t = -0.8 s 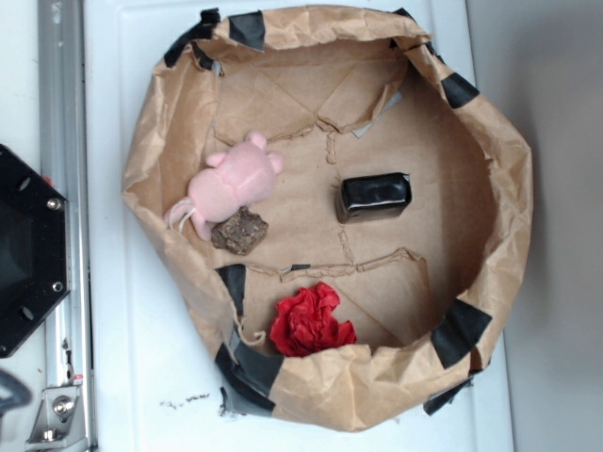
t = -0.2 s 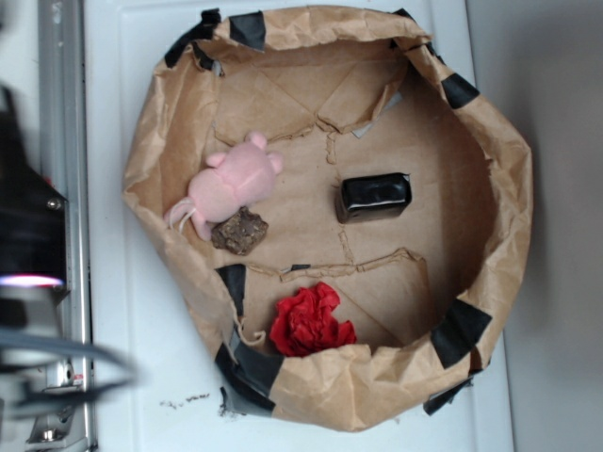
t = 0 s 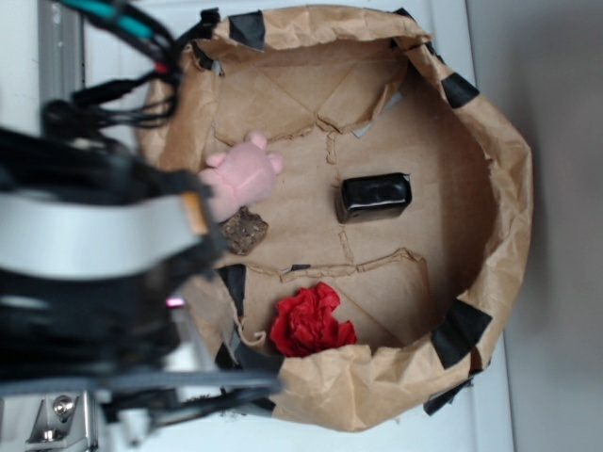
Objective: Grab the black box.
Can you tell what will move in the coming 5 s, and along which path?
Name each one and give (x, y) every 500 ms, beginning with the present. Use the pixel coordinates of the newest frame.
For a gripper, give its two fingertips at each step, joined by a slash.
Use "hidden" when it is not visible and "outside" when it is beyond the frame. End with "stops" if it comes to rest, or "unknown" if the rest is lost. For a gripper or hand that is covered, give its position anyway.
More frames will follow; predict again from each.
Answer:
black box: (373, 198) (373, 198) (373, 198) (373, 198) (374, 198) (367, 198) (363, 203) (362, 208) (362, 213) (362, 213) (351, 215)
black robot gripper: (160, 353)/(155, 240) (256, 282)/(247, 178) (332, 239)/(321, 145) (376, 239)/(367, 155) (382, 234)/(373, 162) (373, 223)/(363, 174) (373, 224)/(364, 180) (377, 228)/(368, 184) (382, 233)/(373, 188) (382, 232)/(373, 189) (371, 234)/(362, 191)

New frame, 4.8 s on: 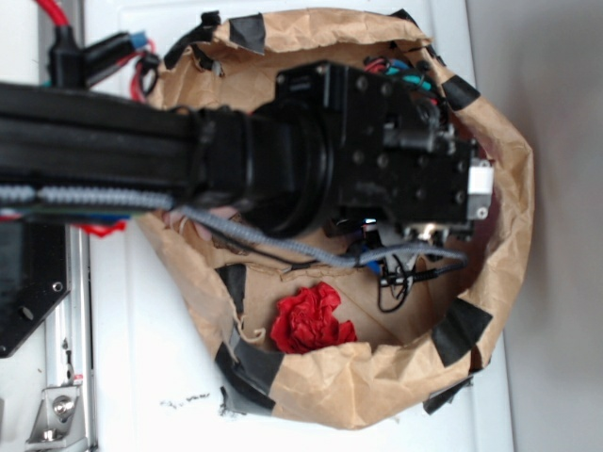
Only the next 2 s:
black box: (362, 213) (335, 219) (323, 219) (332, 209) (340, 200)
black robot gripper: (381, 232)/(372, 189) (357, 239)/(347, 193) (347, 240)/(336, 190) (358, 232)/(346, 177) (369, 224)/(356, 165)

